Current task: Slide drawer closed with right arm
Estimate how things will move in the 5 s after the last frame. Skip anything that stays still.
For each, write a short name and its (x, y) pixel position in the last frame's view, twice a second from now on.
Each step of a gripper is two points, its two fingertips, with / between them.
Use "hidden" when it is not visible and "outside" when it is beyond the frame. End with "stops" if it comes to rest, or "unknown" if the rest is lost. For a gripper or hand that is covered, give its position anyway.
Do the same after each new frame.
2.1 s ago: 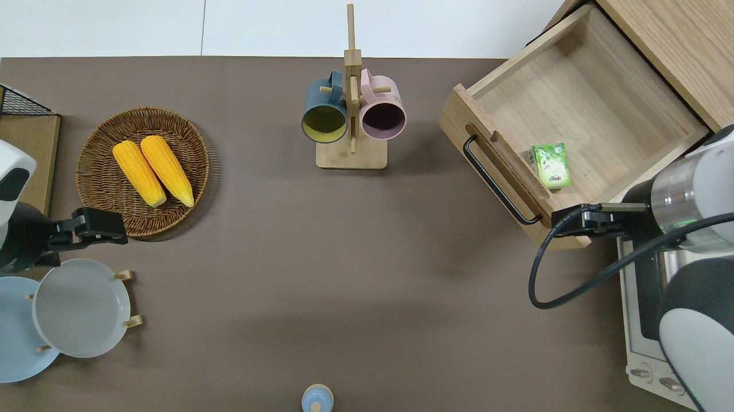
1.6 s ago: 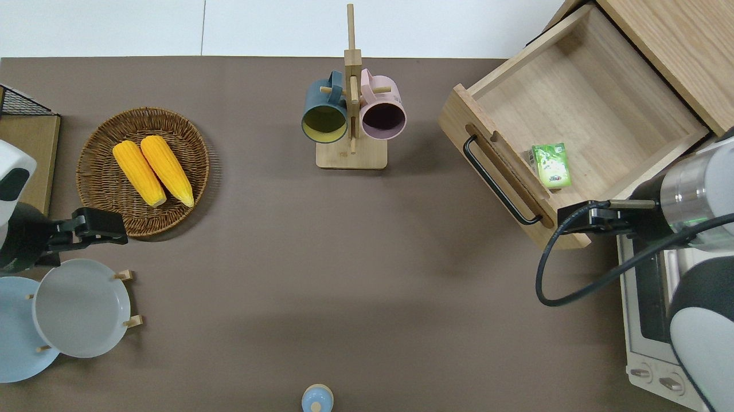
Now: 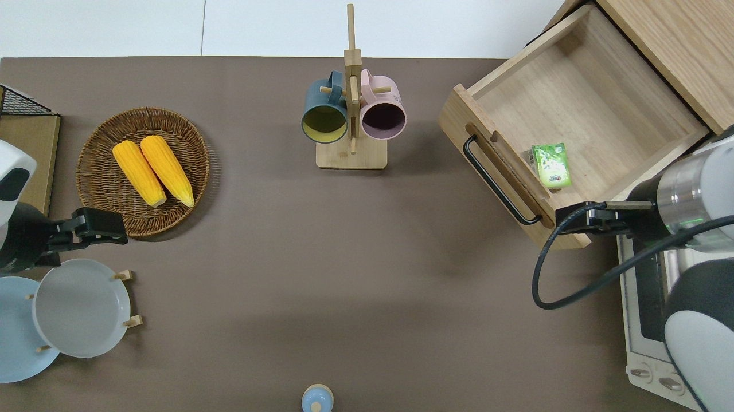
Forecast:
right gripper: (556, 212)/(557, 230) (560, 211)/(561, 229) (564, 209)/(565, 228) (560, 212)/(561, 230) (564, 216)/(565, 233) (555, 220)/(555, 237) (538, 228)/(538, 243) (511, 237)/(512, 251) (489, 236)/(492, 247) (480, 221)/(485, 230) (481, 207)/(488, 215)

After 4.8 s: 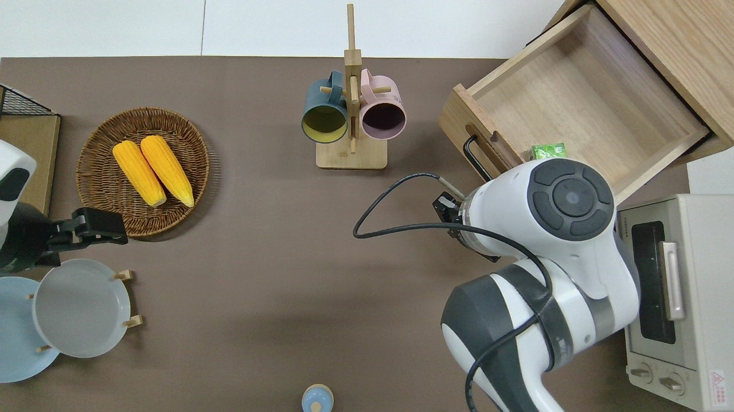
wooden drawer with black handle: (573, 125) (576, 122) (579, 120) (601, 105) (617, 93) (649, 69) (669, 55) (676, 50) (682, 46) (687, 42) (692, 39)
small green packet: (550, 166) (553, 164) (556, 162) (576, 146) hidden (627, 109) (646, 96) (653, 90) hidden hidden hidden
right gripper: (475, 212)/(482, 220) (491, 199)/(498, 207) (507, 186)/(514, 195) (532, 168)/(539, 176) (548, 155)/(555, 163) (583, 128)/(590, 136) (606, 114)/(612, 122) (615, 109)/(622, 117) (619, 105)/(626, 113) (623, 101)/(629, 109) (616, 107)/(623, 115)

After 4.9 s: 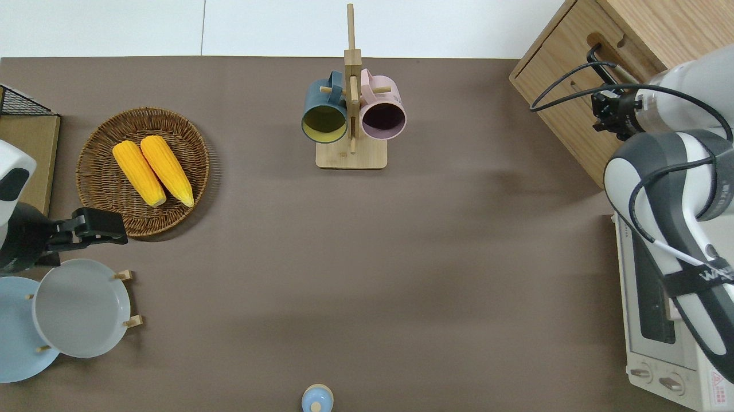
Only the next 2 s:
right gripper: (625, 98)/(632, 106) (593, 129)/(599, 138) (568, 156)/(574, 167) (556, 178)/(560, 191) (544, 200)/(547, 216)

